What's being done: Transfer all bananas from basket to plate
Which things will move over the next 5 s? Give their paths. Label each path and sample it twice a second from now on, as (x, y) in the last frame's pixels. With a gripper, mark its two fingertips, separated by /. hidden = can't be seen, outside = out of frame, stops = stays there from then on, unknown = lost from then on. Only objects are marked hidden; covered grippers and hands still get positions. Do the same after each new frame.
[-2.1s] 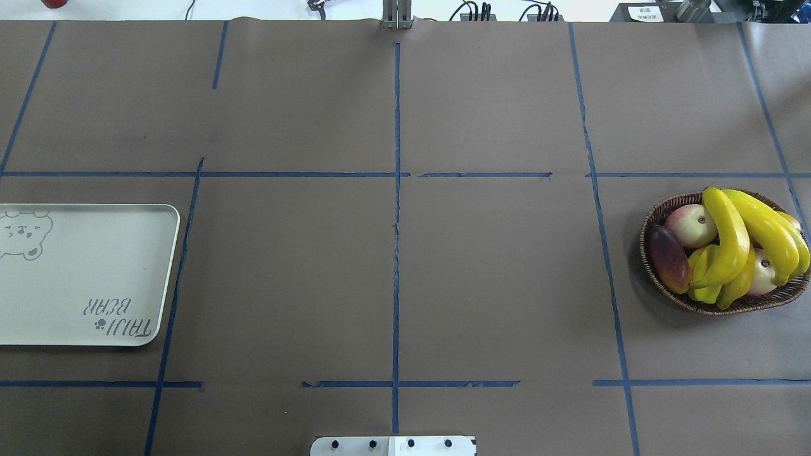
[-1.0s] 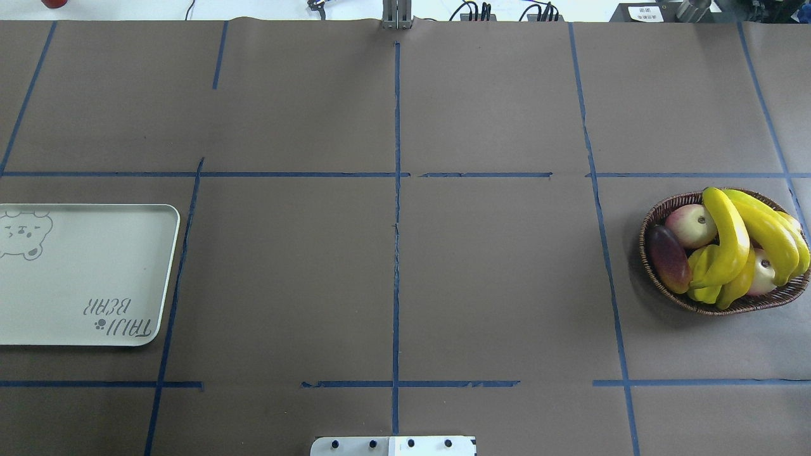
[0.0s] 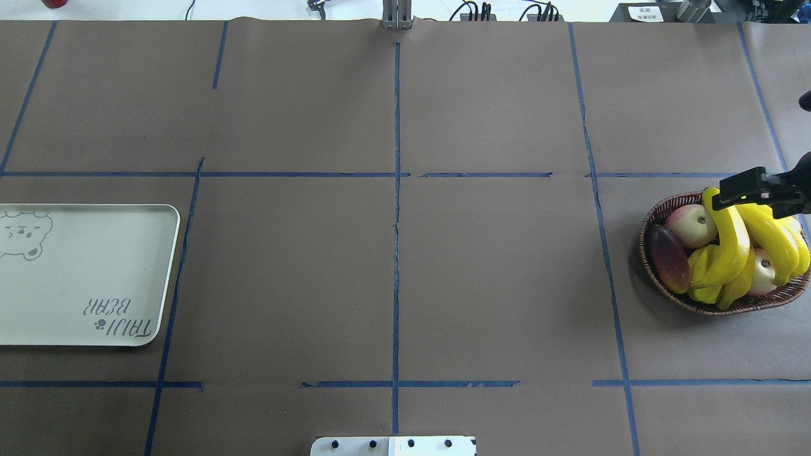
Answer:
yellow banana: (727, 239) (727, 239) (727, 239) (727, 239) (727, 239) (727, 239) (724, 237) (718, 229) (701, 213) (630, 194) (563, 198)
robot's right gripper: (703, 208)/(760, 215) (702, 214)/(759, 219) (705, 226)/(761, 231) (703, 237)/(760, 241) (705, 241)/(756, 245) (710, 243)/(750, 247) (715, 244)/(741, 246) (711, 239)/(736, 240) (695, 222)/(721, 224) (614, 202)/(637, 203) (520, 205)/(543, 206)

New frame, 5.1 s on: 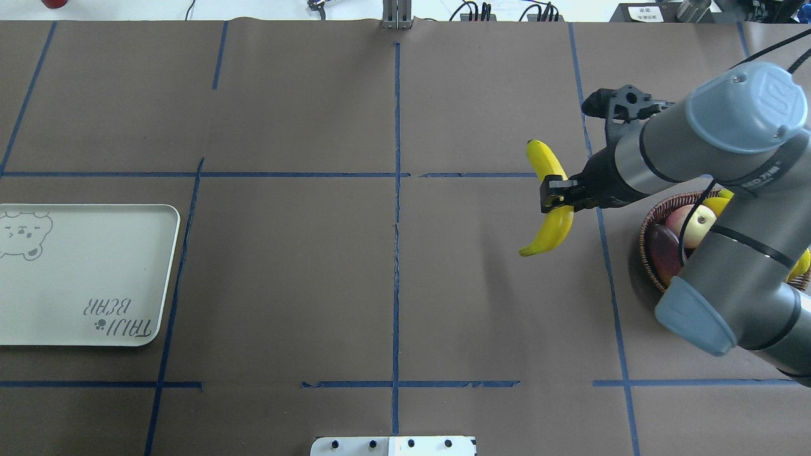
yellow banana: (553, 199) (481, 196) (421, 200) (374, 201) (346, 201) (336, 203) (332, 204) (330, 209) stops
robot's left gripper: outside outside (59, 140)/(102, 139) (138, 136)/(182, 128) (178, 128)/(220, 108) (245, 145)/(286, 119) (287, 163)/(329, 139) (309, 183)/(351, 161) (323, 187)/(353, 172) (332, 185)/(349, 177) (332, 185)/(347, 177)
robot's right gripper: (510, 205)/(533, 206) (456, 204)/(480, 204) (408, 211)/(430, 212) (368, 213)/(390, 214) (337, 213)/(361, 216) (327, 214)/(351, 217) (323, 216)/(347, 219) (320, 216)/(344, 219) (320, 217)/(344, 220) (320, 217)/(344, 220) (310, 215)/(357, 221)

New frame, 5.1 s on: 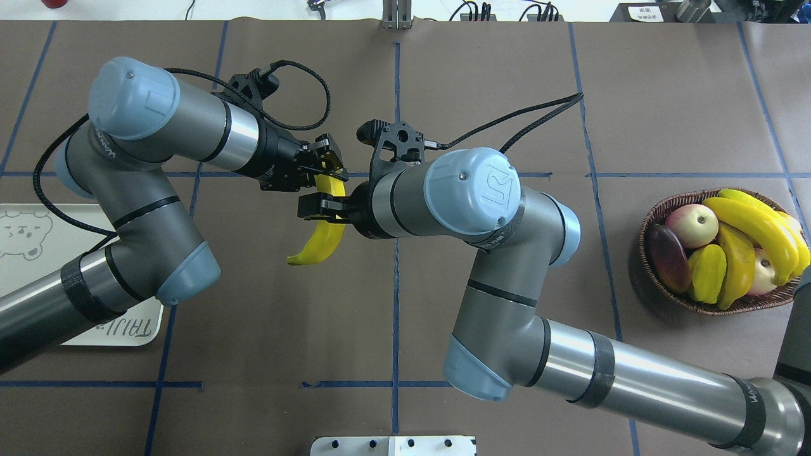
yellow banana: (326, 209) (308, 208) (207, 207) (83, 221) (28, 245) (12, 255) stops
robot's left gripper: (331, 185)/(346, 177) (291, 180)/(306, 172) (182, 182)/(197, 176) (71, 204)/(88, 201) (30, 229)/(47, 226) (17, 240)/(35, 236) (9, 242)/(28, 238) outside/(14, 219) outside/(8, 195) outside/(19, 184) outside/(21, 182)
robot's right gripper: (309, 214)/(359, 220) (327, 198)/(379, 207) (383, 171)/(434, 182) (459, 161)/(511, 163) (529, 152)/(580, 147) (547, 153)/(597, 146) (553, 156)/(604, 149) (561, 156)/(612, 149) (610, 161)/(659, 148) (700, 196)/(744, 172) (747, 231)/(790, 206)

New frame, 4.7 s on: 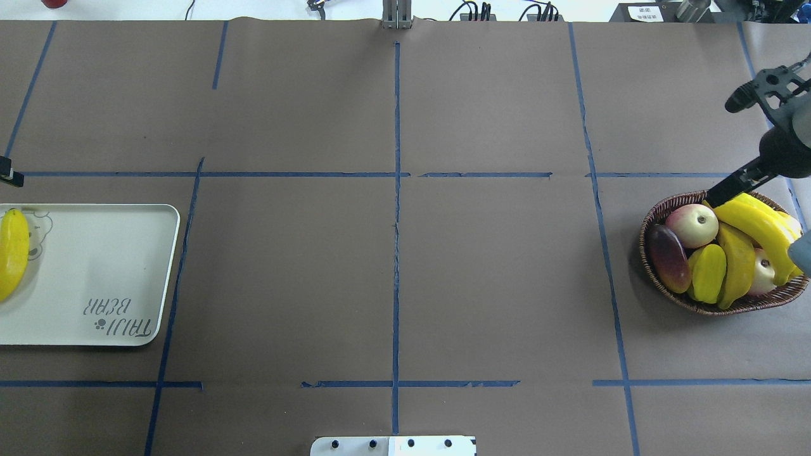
yellow banana: (762, 234) (762, 234) (762, 234) (762, 234) (762, 234) (767, 225) (767, 208) (681, 170) (566, 171) (490, 180) (413, 191)
robot's left gripper: outside/(20, 182) outside/(21, 182) outside/(21, 182) outside/(21, 183) outside/(21, 183) outside/(22, 183) outside/(24, 180) outside/(33, 171) (22, 160)/(65, 149) (121, 158)/(161, 136) (200, 153)/(238, 120)
robot's right gripper: (721, 210)/(765, 186) (753, 237)/(797, 211) (755, 243)/(798, 219) (753, 246)/(790, 227) (753, 250)/(782, 233) (760, 241)/(779, 230) (754, 212)/(774, 202) (680, 180)/(702, 176) (565, 181)/(587, 180) (483, 191)/(503, 194) (403, 203)/(424, 208)

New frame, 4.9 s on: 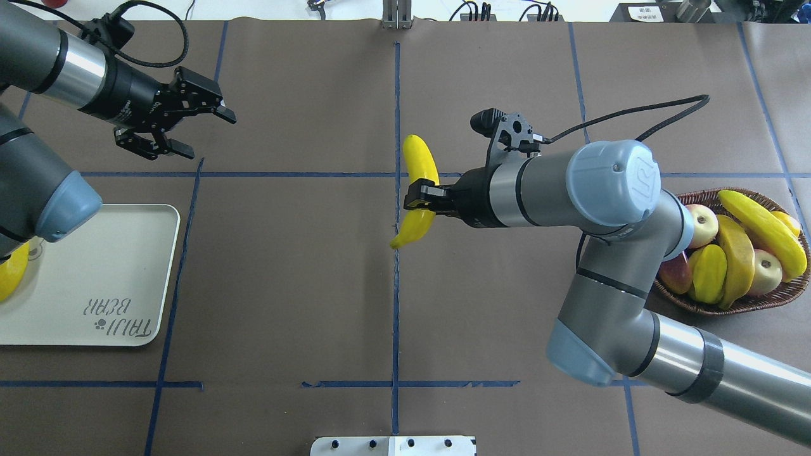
yellow banana: (418, 190) (380, 200) (365, 205) (356, 209) (349, 213) (346, 215) (345, 217) (345, 217) (343, 216) (334, 214) (279, 205)
robot's left gripper: (192, 153)/(231, 121) (249, 159)/(287, 122) (288, 169)/(325, 130) (320, 194)/(359, 157) (331, 199)/(369, 164) (337, 196)/(369, 167) (343, 193)/(367, 171) (346, 190)/(364, 174) (344, 190)/(362, 174) (338, 188)/(355, 172) (285, 180)/(302, 166)
robot's right gripper: (410, 201)/(431, 206) (367, 212)/(389, 218) (347, 219)/(369, 225) (337, 220)/(359, 226) (335, 220)/(357, 226) (332, 222)/(354, 228) (329, 224)/(351, 230) (329, 224)/(351, 230) (325, 222)/(360, 231) (328, 213)/(376, 226) (367, 198)/(415, 211)

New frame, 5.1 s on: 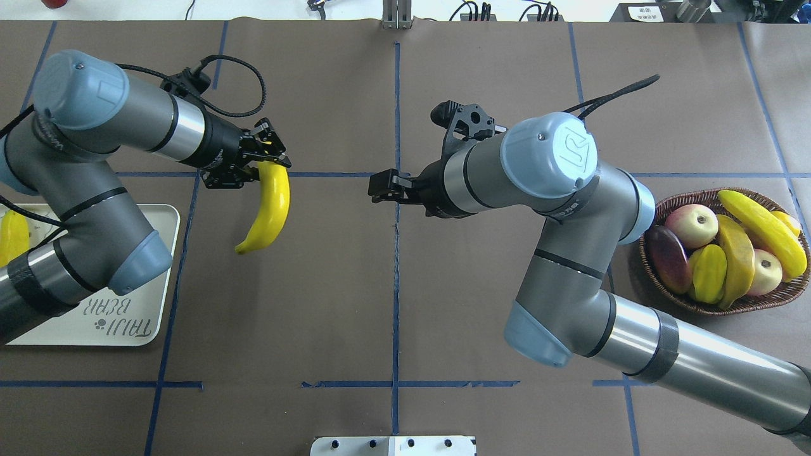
yellow banana: (269, 203) (211, 204) (114, 230) (59, 251) (44, 257) stops
robot's left gripper: (274, 179)/(291, 165) (182, 182)/(200, 171) (93, 210)/(112, 200) (54, 227)/(74, 218) (47, 235)/(67, 227) (44, 238)/(66, 231) (15, 230)/(59, 212) (23, 219)/(66, 205) (53, 202)/(94, 190) (65, 194)/(106, 181) (66, 193)/(107, 180)
robot's right gripper: (373, 197)/(422, 209) (432, 189)/(485, 195) (492, 178)/(546, 174) (499, 177)/(553, 173) (499, 178)/(552, 173) (499, 178)/(552, 174) (500, 176)/(553, 171) (526, 162)/(579, 156) (609, 170)/(658, 156) (686, 217)/(739, 206) (712, 232)/(766, 231)

